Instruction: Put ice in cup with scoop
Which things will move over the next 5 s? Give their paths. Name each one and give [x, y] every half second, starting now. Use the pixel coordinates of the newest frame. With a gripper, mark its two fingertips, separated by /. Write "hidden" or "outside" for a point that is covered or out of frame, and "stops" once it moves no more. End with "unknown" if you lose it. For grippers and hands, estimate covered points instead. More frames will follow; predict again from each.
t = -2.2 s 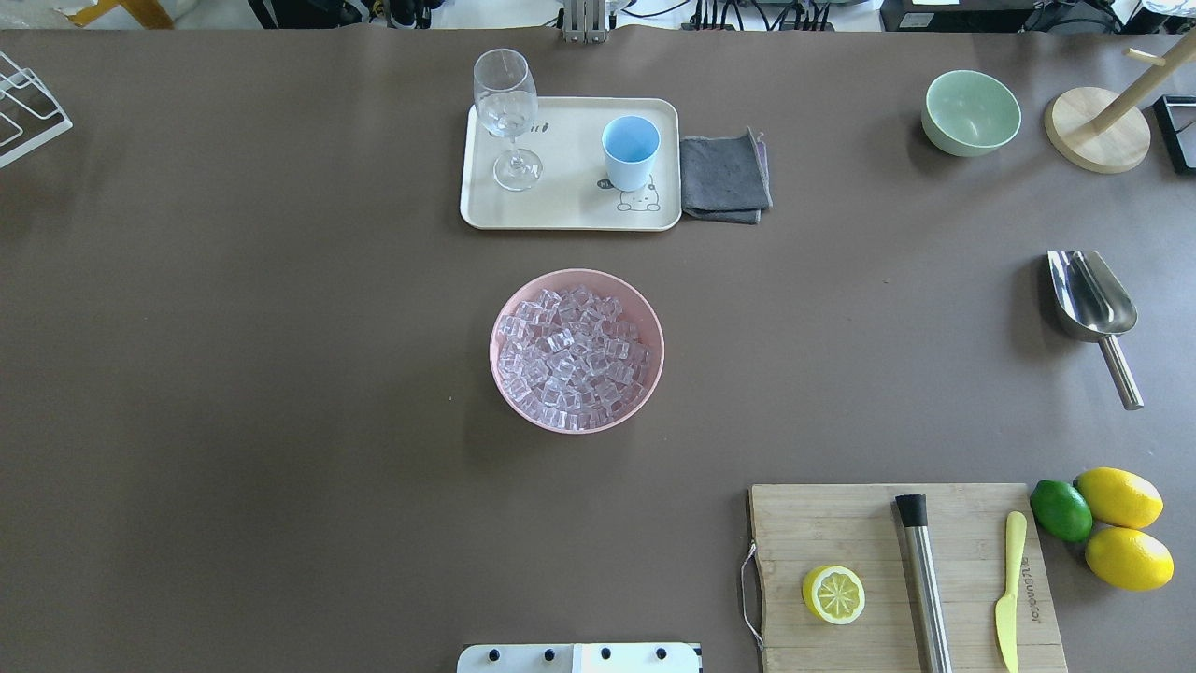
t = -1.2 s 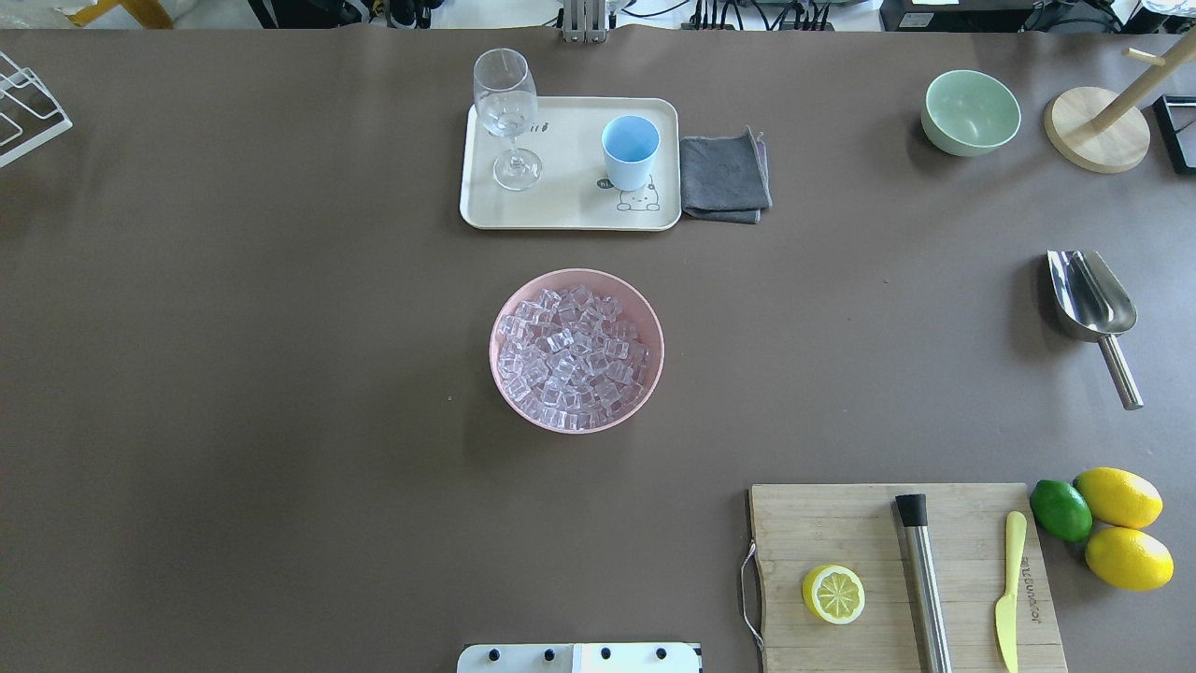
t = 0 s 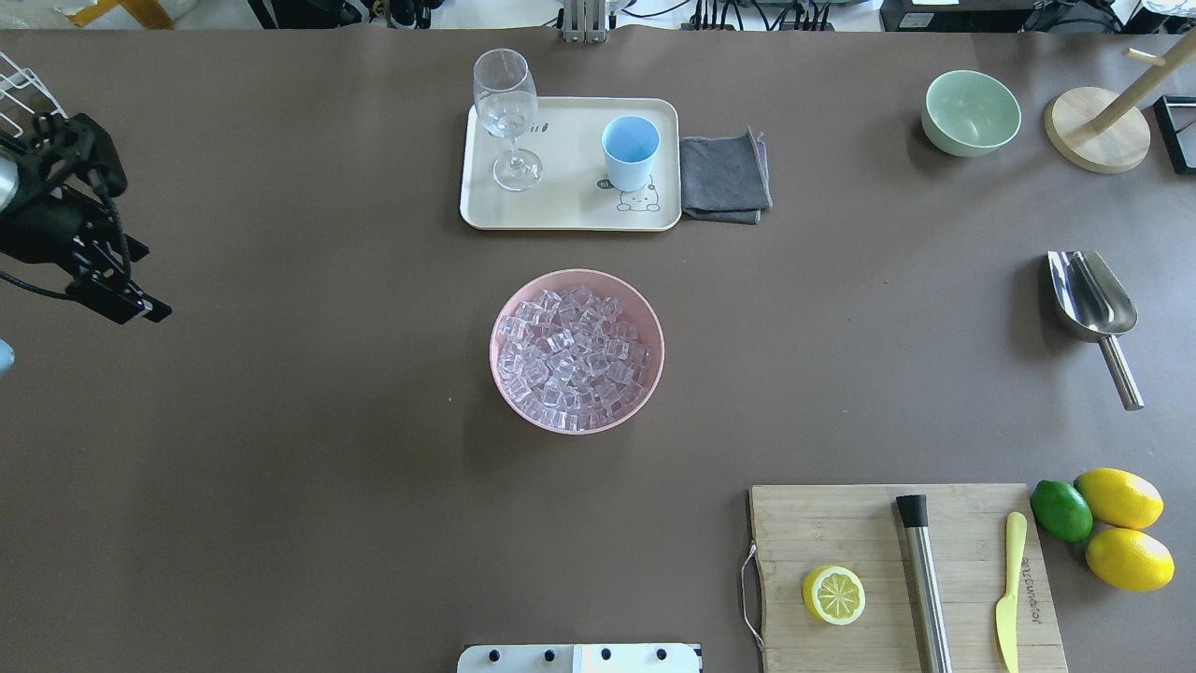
robot's left gripper: [153, 271]/[175, 327] [291, 334]/[296, 396] [367, 340]/[362, 402] [449, 347]/[444, 412] [476, 353]/[473, 417] stops
robot's right gripper: outside outside [1130, 314]/outside [1102, 337]/[1175, 348] [1098, 358]/[1168, 367] [1086, 375]/[1149, 379] [1085, 382]/[1138, 385] [1091, 388]/[1131, 390] [1097, 391]/[1126, 392] [1103, 396]/[1118, 396] [1119, 387]/[1134, 385]

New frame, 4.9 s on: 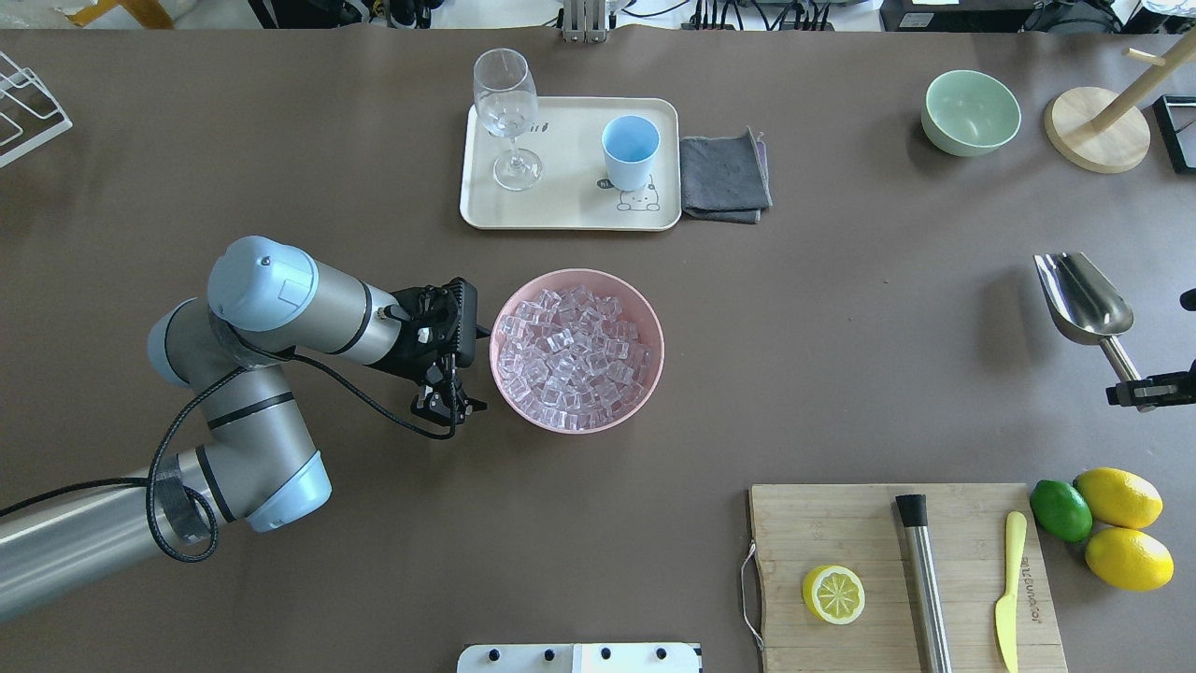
metal scoop: [1093, 318] [1104, 274] [1073, 246] [999, 237] [917, 242] [847, 276] [841, 301] [816, 304] [777, 293] [716, 294] [677, 304]
robot's left gripper: [484, 350]/[481, 414] [477, 351]/[474, 415] [451, 359]/[447, 424] [446, 362]/[441, 426] [446, 362]/[441, 427] [447, 362]/[442, 427] [451, 362]/[447, 427] [474, 357]/[470, 421] [484, 357]/[484, 421] [488, 357]/[490, 421] [497, 355]/[499, 419]
robot's right gripper: [1108, 397]/[1123, 396] [1139, 357]/[1154, 353] [1147, 323]/[1161, 315] [1121, 300]/[1131, 287] [1022, 267]/[1026, 250] [954, 293]/[954, 273] [965, 311]/[963, 290] [937, 312]/[936, 291] [889, 290]/[887, 269] [828, 286]/[828, 266] [779, 275]/[778, 256]

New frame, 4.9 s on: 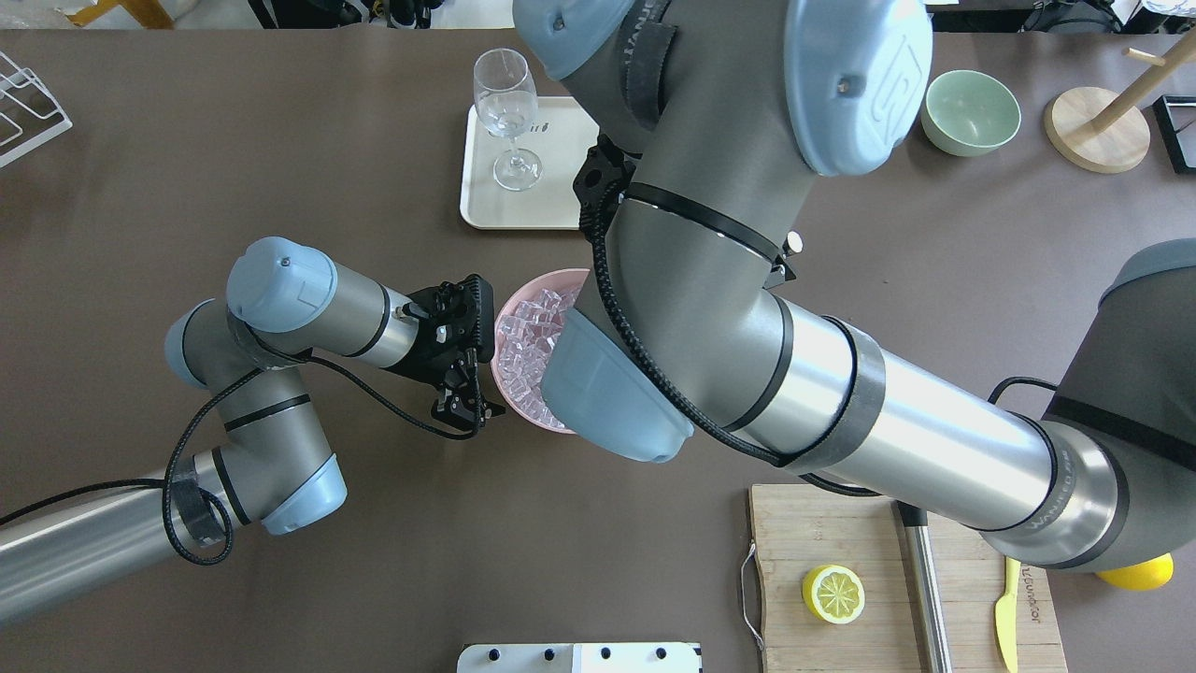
metal scoop: [680, 303] [670, 308] [658, 323] [647, 339] [635, 350] [622, 350] [615, 350] stops
robot's right gripper: [786, 278]/[786, 258] [772, 286]/[772, 267] [759, 313]/[758, 294] [745, 335]/[744, 316] [727, 338]/[726, 320] [714, 335]/[712, 317] [707, 337]/[706, 319] [711, 340]/[709, 323] [711, 342]/[709, 325] [709, 346]/[707, 329] [714, 355]/[713, 338]

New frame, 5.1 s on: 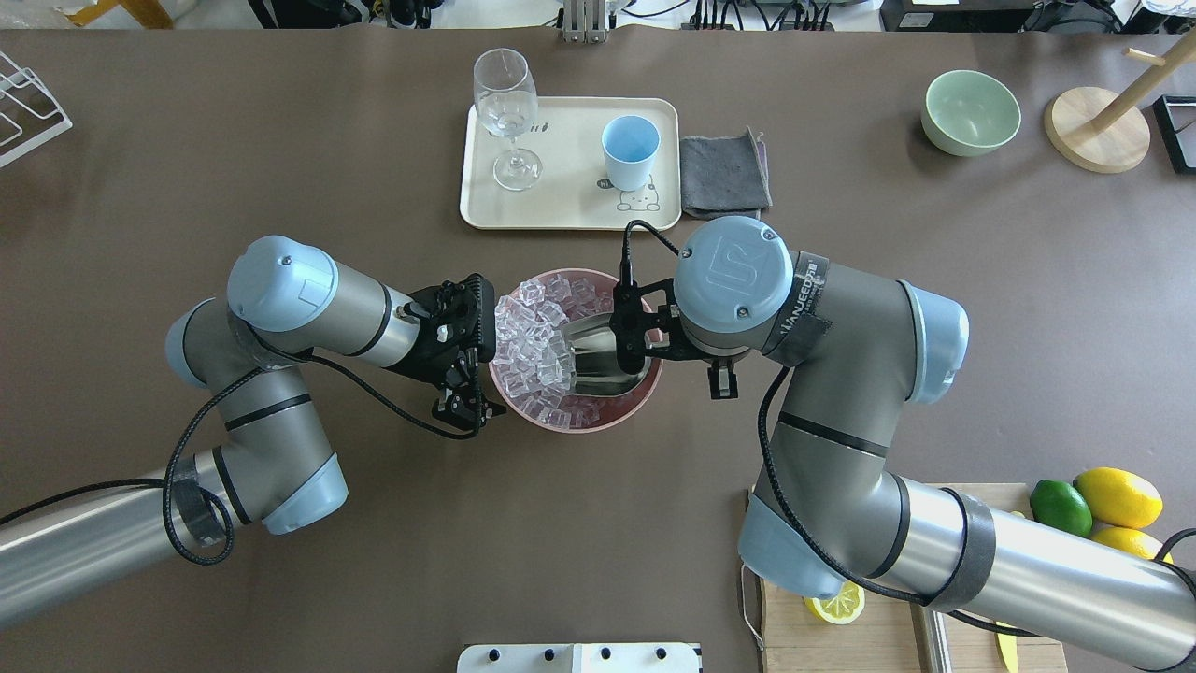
metal scoop: [611, 353] [613, 350] [616, 342] [621, 336] [632, 316] [660, 265] [703, 202] [706, 153] [714, 126] stops
small heap of clear ice cubes: [551, 351] [555, 351] [558, 342] [563, 332] [577, 309] [615, 259] [665, 195] [674, 145] [684, 119] [681, 127] [673, 127]
robot's left gripper: [497, 355]/[499, 419] [495, 355]/[498, 419] [493, 355]/[495, 419] [476, 361]/[477, 425] [464, 367]/[464, 431] [464, 367]/[465, 430] [465, 366]/[466, 430] [465, 365]/[465, 428] [441, 358]/[441, 421] [424, 350]/[423, 413] [419, 343]/[418, 406]
robot's right gripper: [715, 357]/[713, 340] [710, 362]/[710, 345] [716, 355]/[716, 338] [716, 370]/[717, 353] [724, 356]/[726, 340] [756, 308]/[760, 293] [795, 256]/[800, 242] [791, 205]/[799, 192] [789, 183]/[797, 172] [793, 186]/[801, 174] [793, 175]/[801, 163]

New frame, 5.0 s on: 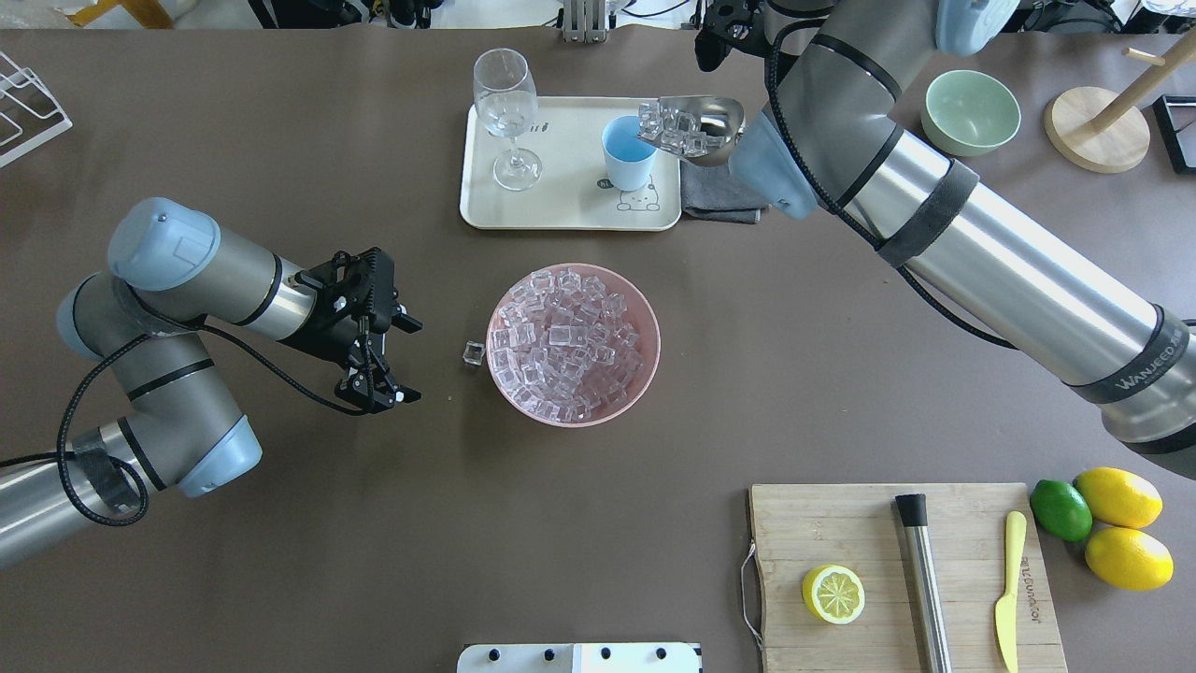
metal scoop: [710, 127] [712, 129] [712, 127] [702, 123] [698, 122] [710, 126] [830, 159] [955, 194] [1060, 240] [1094, 274] [1101, 285]
small heap of clear ice cubes: [673, 127] [676, 136] [673, 136] [658, 136] [628, 144] stops
robot's left gripper: [419, 343]/[418, 406] [406, 330]/[406, 393] [317, 310]/[315, 375] [181, 261]/[199, 317] outside outside outside outside outside outside outside
robot's right gripper: [793, 176]/[801, 163] [800, 168]/[807, 155] [805, 167]/[812, 154] [806, 160]/[813, 146] [803, 159]/[810, 145] [811, 164]/[818, 150] [897, 219]/[908, 206] [1010, 281]/[1026, 273] [1079, 332]/[1097, 330] [1107, 362]/[1124, 361] [1113, 372]/[1130, 371]

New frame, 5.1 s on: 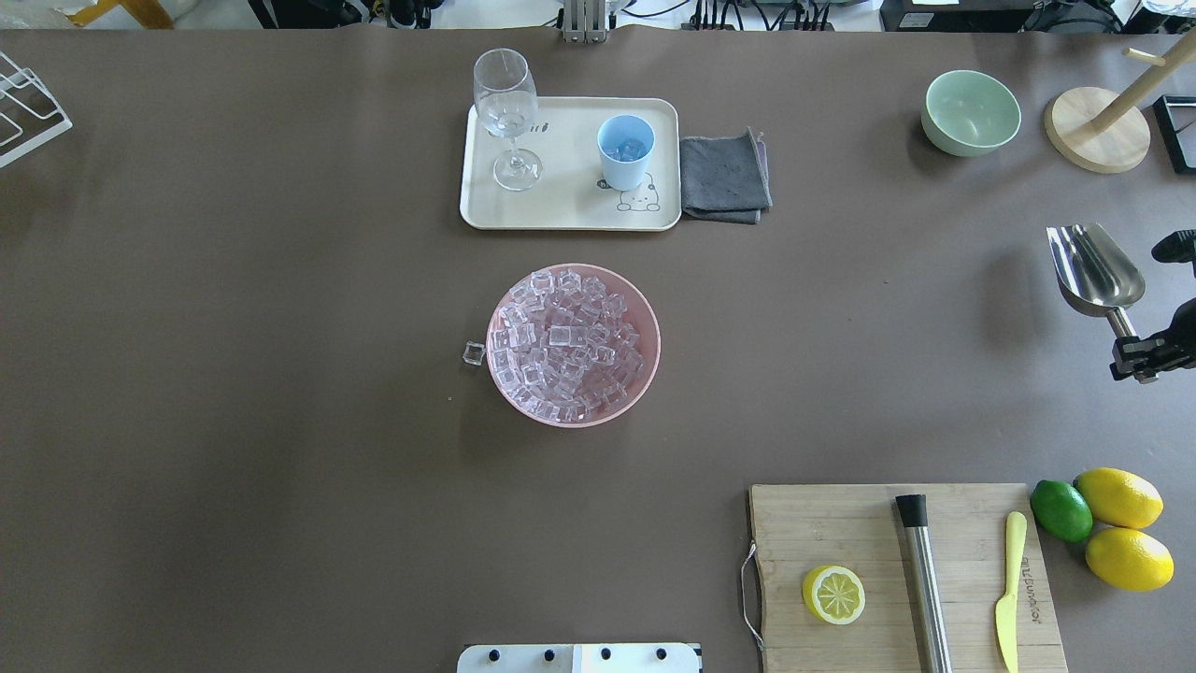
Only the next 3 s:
robot's right gripper: [1114, 373]/[1130, 372] [1115, 375]/[1131, 374] [1102, 376]/[1139, 374] [1104, 368]/[1175, 364] [1193, 363]/outside outside outside

